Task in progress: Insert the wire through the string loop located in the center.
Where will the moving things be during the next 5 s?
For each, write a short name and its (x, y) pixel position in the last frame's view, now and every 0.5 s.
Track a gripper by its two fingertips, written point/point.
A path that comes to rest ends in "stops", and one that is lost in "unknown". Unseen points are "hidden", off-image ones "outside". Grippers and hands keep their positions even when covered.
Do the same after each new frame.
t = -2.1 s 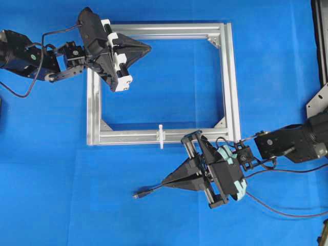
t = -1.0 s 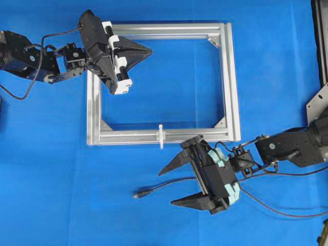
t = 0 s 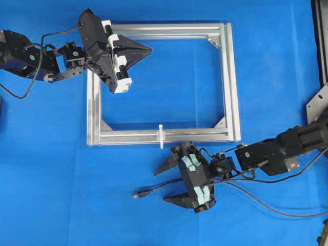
black wire with USB plug: (232, 185) (232, 185) (232, 185) (236, 181) (237, 180) (237, 180) (237, 180) (237, 180) (240, 178) (250, 169) (258, 162)
robot's right gripper: (163, 203)/(155, 177) (159, 190)/(159, 189) (159, 190)/(159, 189) (164, 187)/(163, 187) (165, 187)/(165, 186) (165, 187)/(165, 186) (165, 187)/(165, 186) (165, 187)/(165, 186) (168, 186)/(168, 185) (193, 177)/(193, 176) (208, 171)/(208, 170)

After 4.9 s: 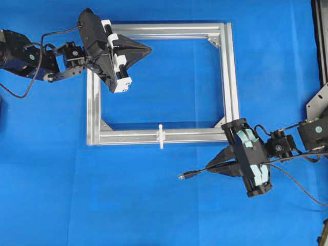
black wire with USB plug: (259, 163) (257, 151) (256, 142) (255, 140) (255, 140) (255, 140) (255, 140) (255, 140) (252, 142) (242, 146) (235, 149)
robot's right gripper: (208, 171)/(208, 171) (200, 151)/(200, 150) (197, 137)/(197, 136) (197, 137)/(197, 136) (197, 137)/(197, 136) (197, 137)/(197, 136) (197, 137)/(197, 136) (197, 137)/(197, 136) (194, 137)/(194, 136) (174, 140)/(174, 139) (162, 141)/(162, 140)

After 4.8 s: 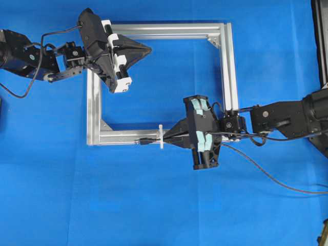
robot's left gripper: (151, 49)/(151, 51) (150, 60)/(151, 63) (151, 113)/(151, 115) (147, 144)/(146, 146) (147, 136)/(145, 159) (148, 130)/(144, 165) (148, 131)/(145, 165) (148, 131)/(146, 165) stops

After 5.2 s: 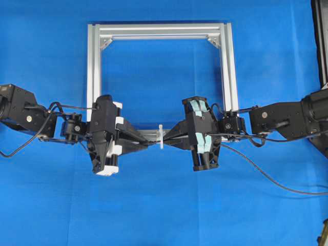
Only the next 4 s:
black wire with USB plug: (235, 151) (235, 151) (228, 156) (221, 162) (209, 162) (197, 163) stops
robot's left gripper: (147, 143)/(146, 149) (147, 142)/(146, 147) (147, 142)/(146, 147) (123, 140)/(123, 145) (76, 133)/(76, 138) (67, 133)/(66, 138) (69, 126)/(65, 146) (72, 120)/(66, 153) unknown
robot's right gripper: (162, 141)/(162, 140) (163, 142)/(162, 141) (164, 150)/(163, 132) (172, 155)/(170, 123) (175, 155)/(173, 122) stops

